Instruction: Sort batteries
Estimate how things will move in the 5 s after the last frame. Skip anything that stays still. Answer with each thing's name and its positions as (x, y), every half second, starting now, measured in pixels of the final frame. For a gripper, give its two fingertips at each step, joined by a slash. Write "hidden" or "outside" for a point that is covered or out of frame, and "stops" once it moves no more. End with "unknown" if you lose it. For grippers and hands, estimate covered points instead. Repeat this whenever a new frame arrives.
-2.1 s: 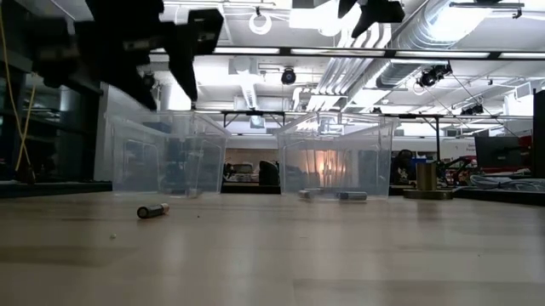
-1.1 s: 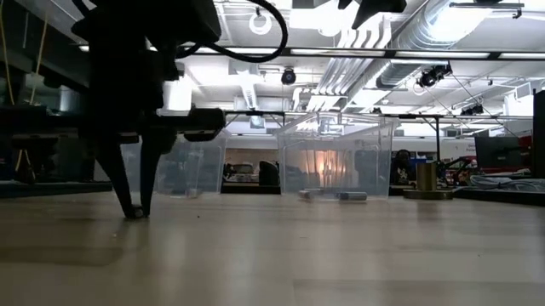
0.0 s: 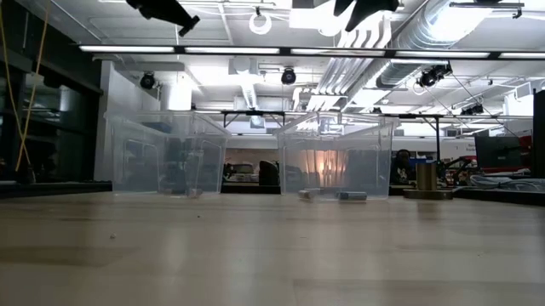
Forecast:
black and copper battery: (189, 25) (197, 42) (198, 60) (190, 116) (176, 191) (171, 193) (167, 194) stops
robot's left gripper: (193, 26)/(193, 26) (198, 40)/(199, 40) (200, 57)/(200, 56) (194, 69)/(196, 66) (188, 68)/(198, 55) (168, 33)/(170, 10) (152, 30)/(155, 7) stops
robot's right gripper: (337, 17)/(348, 30) (332, 29)/(342, 41) (348, 54)/(357, 58) (390, 94)/(404, 105) (385, 95)/(401, 108) (371, 85)/(387, 99) (370, 84)/(384, 98) (370, 83)/(384, 97) (370, 83)/(384, 97) (371, 83)/(384, 98) (375, 79)/(387, 95)

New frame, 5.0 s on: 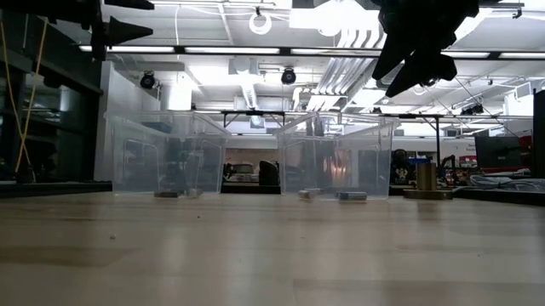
robot's left gripper: (152, 31)/(154, 8) (152, 12)/outside (143, 40)/(137, 14) (141, 82)/(139, 58) (141, 82)/(140, 65) stops
robot's right gripper: (375, 79)/(387, 95) (377, 70)/(389, 87) (378, 53)/(391, 73) (382, 44)/(395, 65) (401, 33)/(407, 51) (406, 24)/(401, 51) (405, 61)/(398, 85) (412, 62)/(409, 85) (416, 86)/(411, 103) (421, 112)/(417, 126) (421, 111)/(417, 125)

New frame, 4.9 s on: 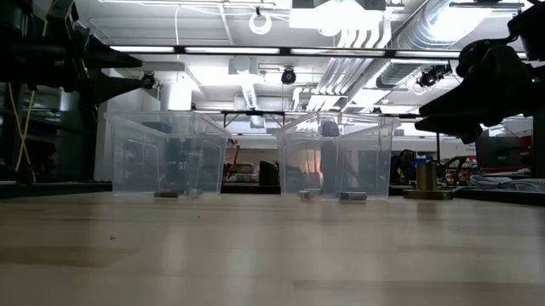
robot's right gripper: (421, 112)/(417, 126) (423, 84)/(418, 102) (428, 65)/(421, 86) stops

